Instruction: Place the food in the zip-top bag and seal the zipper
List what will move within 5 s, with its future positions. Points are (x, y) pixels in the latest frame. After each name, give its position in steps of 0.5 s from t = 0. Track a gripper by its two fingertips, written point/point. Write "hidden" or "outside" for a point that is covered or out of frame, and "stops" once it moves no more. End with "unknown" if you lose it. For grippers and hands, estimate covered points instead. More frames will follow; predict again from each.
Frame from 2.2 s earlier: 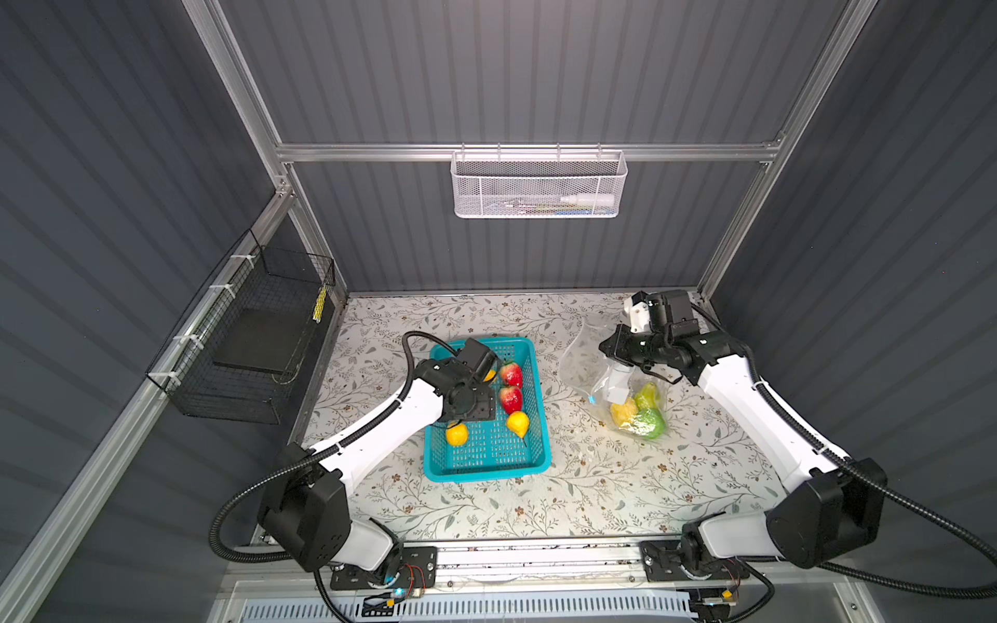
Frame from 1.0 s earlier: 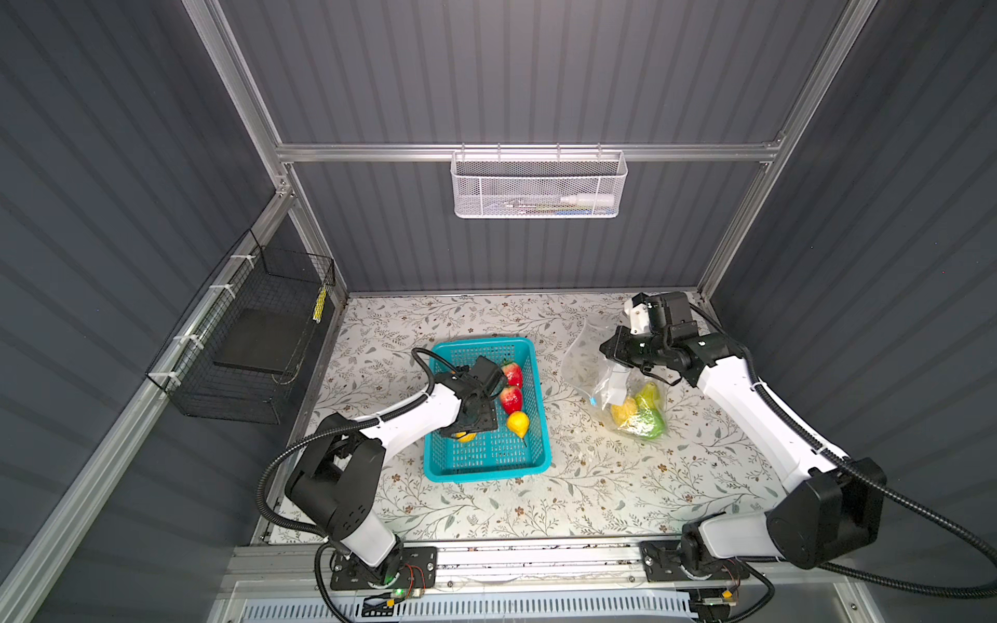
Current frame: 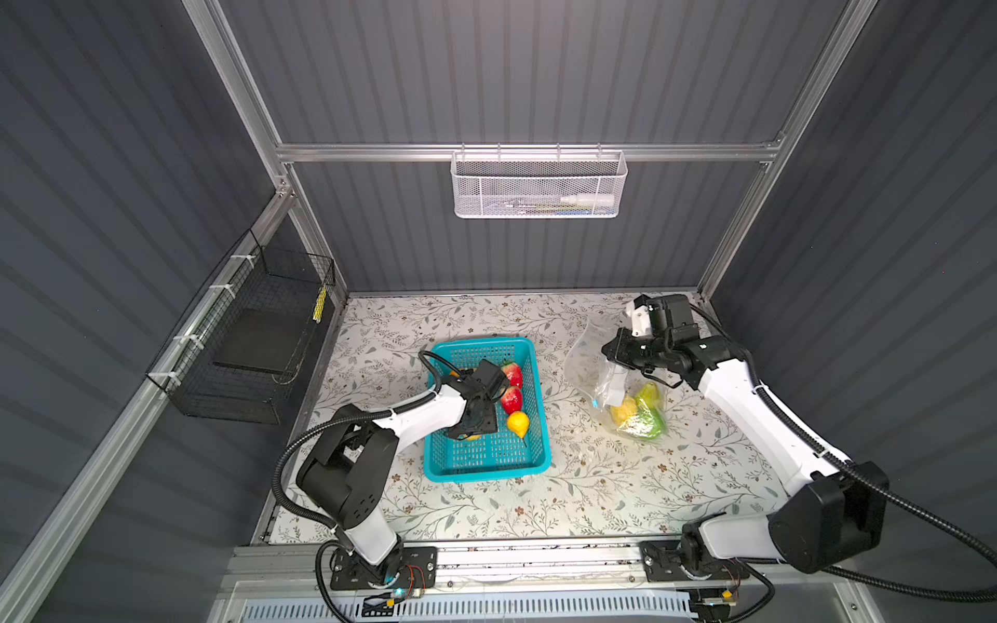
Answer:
round orange fruit: (470, 428) (475, 422) (533, 349) (553, 356) hidden hidden (597, 408) stops
robot's left gripper: (462, 428)/(487, 425) (465, 422)/(484, 420) (504, 358)/(522, 355) (556, 349)/(573, 350) (561, 373)/(579, 375) (549, 377)/(572, 380) (549, 369)/(579, 372) (507, 346)/(538, 339) (478, 396)/(510, 390) (492, 423)/(524, 421) (494, 420)/(526, 419)

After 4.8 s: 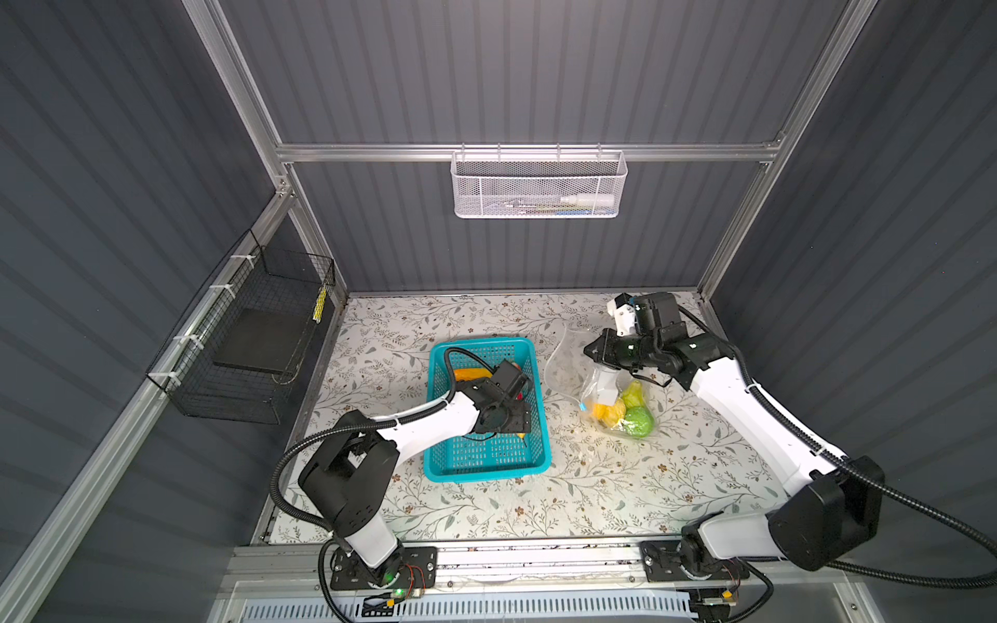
yellow lemon: (517, 424) (517, 424) (513, 425) (511, 425) (512, 425) hidden hidden hidden (572, 336) (575, 353) (578, 371)
robot's left gripper: (494, 422)/(526, 421) (494, 420)/(524, 420) (490, 419)/(522, 419) (497, 417)/(529, 417) (496, 423)/(526, 423) (498, 426)/(523, 426) (499, 423)/(519, 423) (512, 379)/(533, 379) (549, 337)/(570, 339) (568, 350)/(587, 354) (565, 371)/(584, 376)

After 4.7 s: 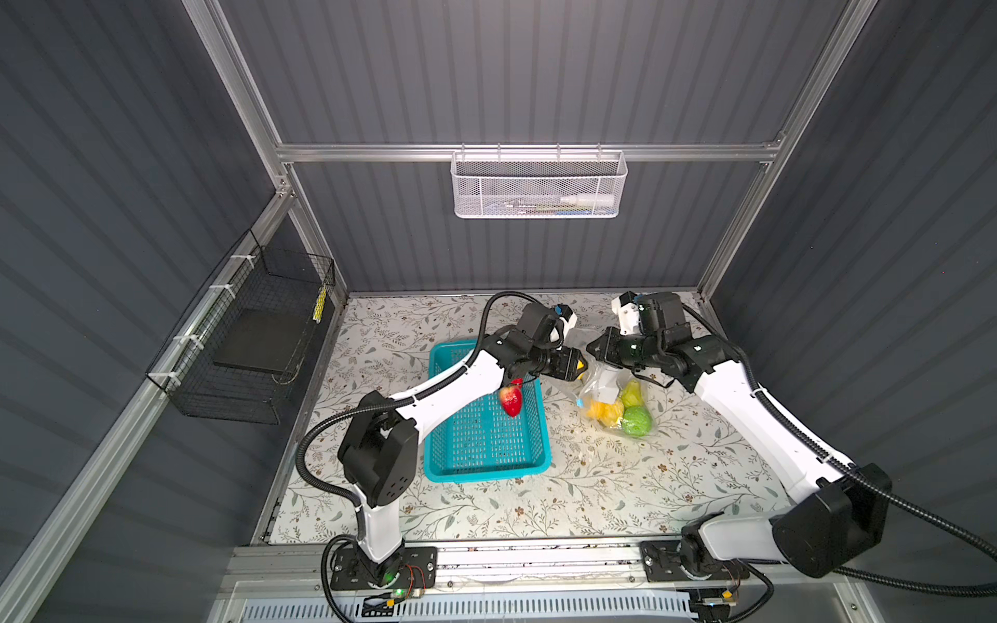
robot's left gripper: (569, 362)/(587, 367) (559, 369)/(581, 375) (560, 368)/(588, 375) (530, 321)/(558, 321) (481, 326)/(511, 330) (473, 349)/(499, 361) (470, 366)/(494, 381) (467, 365)/(493, 381) (464, 385)/(489, 398) (468, 388)/(481, 394) (471, 375)/(483, 380)

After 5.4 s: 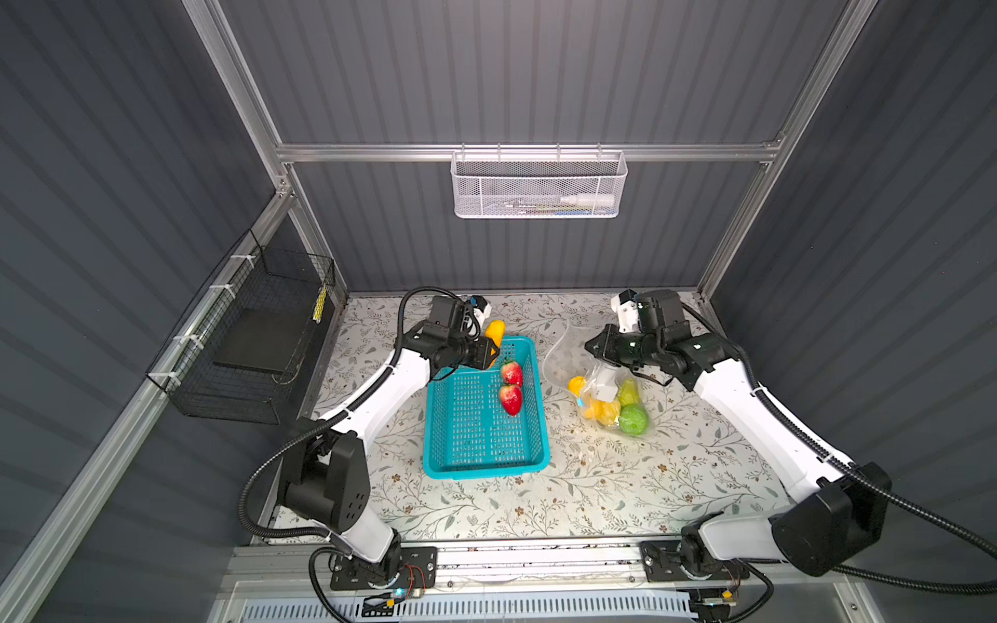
clear zip-top bag: (600, 383) (600, 383) (599, 383) (600, 383) (600, 383) (600, 383) (600, 383) (599, 380) (587, 355) (604, 362) (622, 369)
round orange fruit: (592, 408) (592, 408) (590, 407) (589, 407) (589, 407) (589, 410) (589, 410) (586, 407) (569, 388) (590, 396) (612, 403)
yellow lemon: (578, 385) (577, 385) (575, 384) (577, 385) (580, 390) (584, 399) (586, 400) (585, 398) (572, 383) (591, 393) (611, 403)
long yellow-orange fruit: (492, 344) (536, 335) (563, 338) (575, 356) (573, 367) (576, 375) (576, 375) (578, 372) (587, 352) (608, 363) (629, 374)
round green fruit: (632, 421) (631, 419) (629, 419) (629, 419) (630, 418) (631, 417) (631, 417) (626, 416) (595, 405) (620, 410) (645, 414)
golden yellow fruit: (609, 411) (608, 411) (605, 411) (604, 411) (605, 411) (608, 410) (608, 410) (605, 407) (584, 389) (606, 392) (628, 396)
robot's left gripper: (487, 350)/(499, 353) (539, 345)/(551, 347) (567, 345)/(578, 347) (570, 361)/(583, 362) (566, 374)/(579, 375) (557, 352)/(584, 355) (542, 355)/(565, 356) (559, 368)/(560, 368) (573, 330)/(574, 330) (576, 313)/(576, 313) (582, 346)/(583, 346)
robot's right gripper: (585, 343)/(585, 343) (584, 343)/(584, 343) (584, 340)/(584, 341) (586, 340)/(586, 340) (588, 340)/(588, 340) (589, 341)/(589, 341) (591, 340)/(591, 340) (591, 340)/(592, 340) (609, 319)/(609, 319) (646, 318)/(647, 319) (643, 323)/(643, 323)

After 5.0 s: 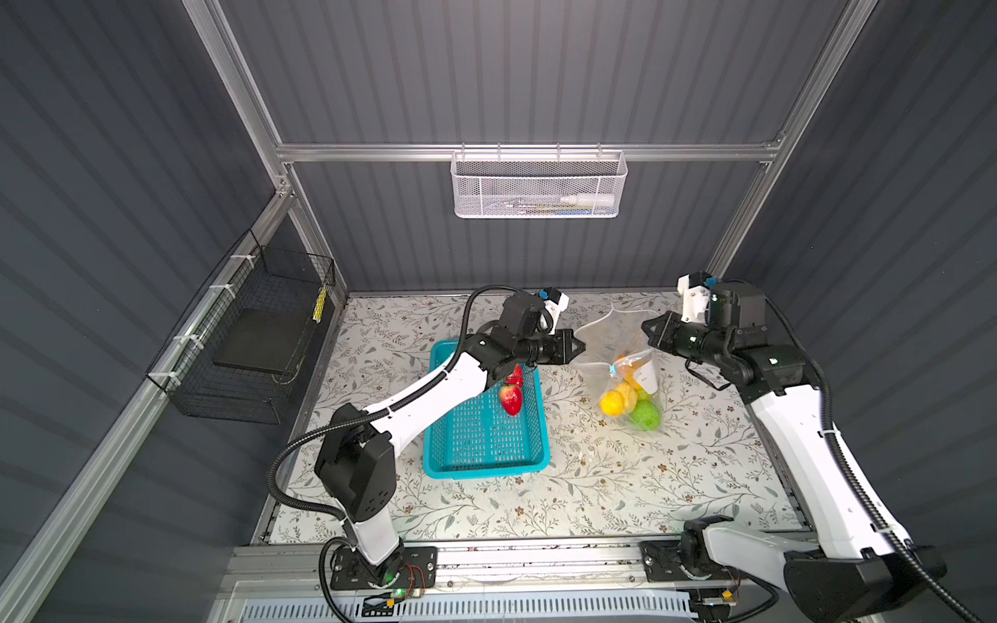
clear zip-top bag: (622, 369) (616, 379) (615, 377) (615, 377) (615, 377) (615, 377) (615, 377) (610, 378) (599, 380) stops
yellow lemon: (611, 403) (604, 414) (603, 414) (603, 414) (603, 414) (603, 414) (603, 414) (599, 415) (590, 418) stops
long yellow-orange fruit: (629, 374) (614, 380) (614, 378) (614, 378) (614, 378) (614, 378) (614, 378) (609, 380) (598, 383) stops
red strawberry: (511, 400) (511, 400) (511, 400) (511, 400) (511, 400) (513, 402) (513, 398) (519, 374) (541, 337) (577, 341) (581, 366)
golden yellow fruit: (628, 396) (622, 404) (623, 402) (623, 402) (623, 402) (623, 402) (623, 402) (618, 403) (607, 407) stops
robot's left gripper: (582, 346)/(583, 346) (554, 363)/(578, 360) (492, 343)/(523, 337) (488, 383)/(518, 378) (496, 395)/(525, 391) (502, 396)/(528, 395) (505, 396)/(525, 395) (505, 370)/(526, 370) (529, 324)/(551, 324) (569, 330)/(590, 335) (568, 357)/(589, 363)
robot's right gripper: (643, 323)/(643, 323) (623, 334)/(623, 334) (622, 333)/(622, 333) (622, 333)/(622, 333) (622, 333)/(622, 333) (622, 332)/(623, 333) (622, 332)/(623, 333) (622, 332)/(622, 332) (594, 339)/(594, 339) stops

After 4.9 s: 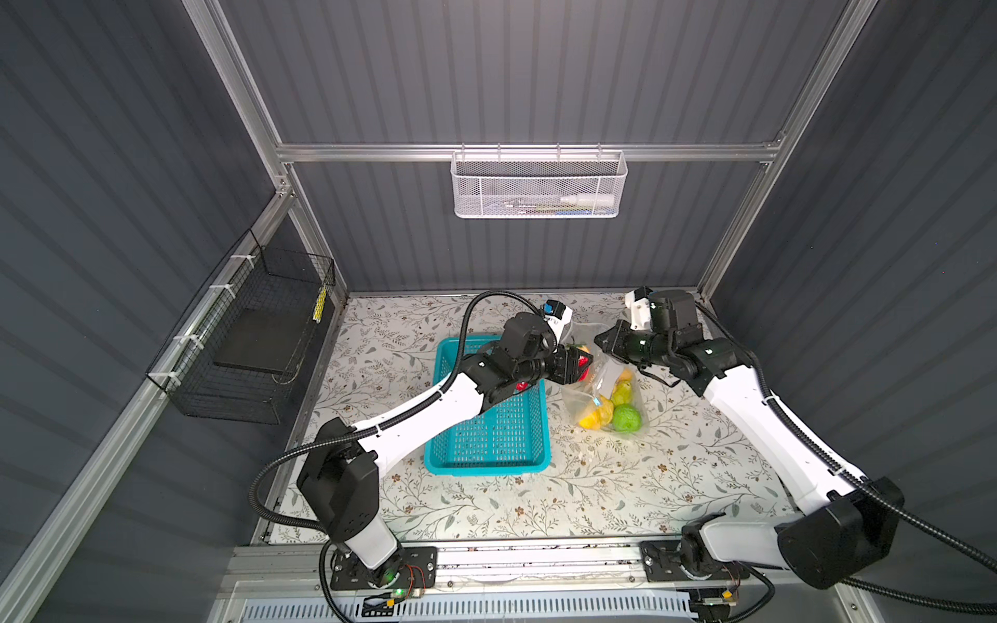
red strawberry: (581, 364) (580, 374) (585, 385) stops
robot's left gripper: (570, 352)/(590, 358) (563, 366)/(584, 372) (558, 366)/(587, 372) (554, 329)/(593, 336) (501, 342)/(536, 334) (487, 366)/(523, 356) (498, 376)/(533, 366) (499, 382)/(531, 373) (503, 383)/(526, 377) (502, 377)/(529, 374) (498, 371)/(524, 373)

